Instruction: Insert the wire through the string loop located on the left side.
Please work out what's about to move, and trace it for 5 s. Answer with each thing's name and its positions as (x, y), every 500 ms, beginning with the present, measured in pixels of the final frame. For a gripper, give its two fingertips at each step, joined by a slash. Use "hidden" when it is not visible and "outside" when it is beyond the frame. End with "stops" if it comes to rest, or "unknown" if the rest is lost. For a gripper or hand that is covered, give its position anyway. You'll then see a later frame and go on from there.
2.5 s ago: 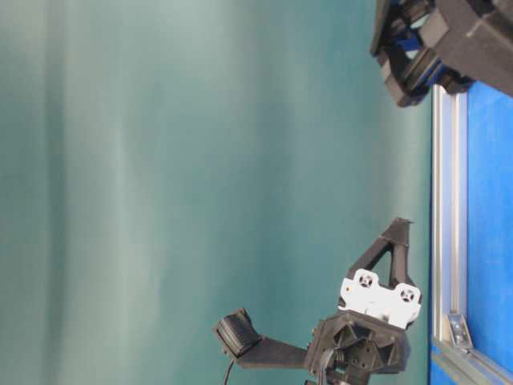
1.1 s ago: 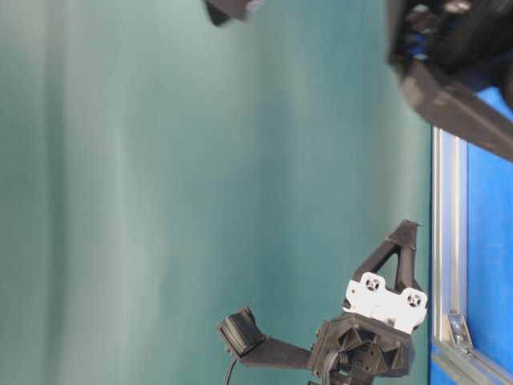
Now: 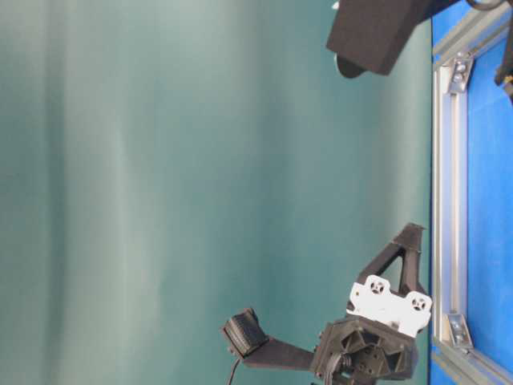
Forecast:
black wire with USB plug: hidden hidden hidden hidden hidden hidden hidden hidden (502, 238) (499, 273) (506, 356)
right gripper: outside outside outside outside outside outside outside outside (508, 191)/(502, 189) (505, 230)/(498, 228) (511, 317)/(509, 315)

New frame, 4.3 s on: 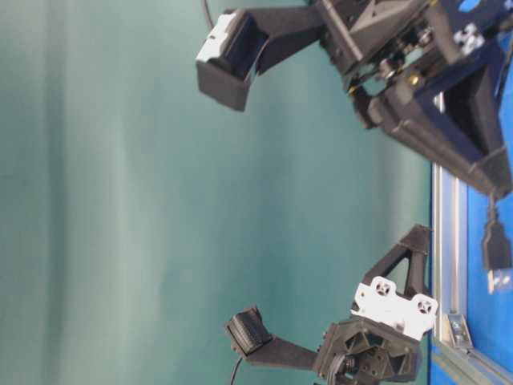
black wire with USB plug: (496, 239) (503, 323) (506, 357) (507, 358) (508, 359) hidden hidden hidden hidden hidden hidden
left gripper: (424, 227)/(422, 226) (425, 228)/(422, 227) (425, 228)/(422, 227) (425, 228)/(422, 227) (425, 228)/(422, 227) (423, 228)/(421, 227) (421, 228)/(418, 227) (418, 229)/(416, 228) (421, 250)/(418, 249) (428, 289)/(426, 289) outside
right gripper: (502, 195)/(494, 192) (509, 282)/(505, 280) outside outside outside outside outside outside outside outside outside

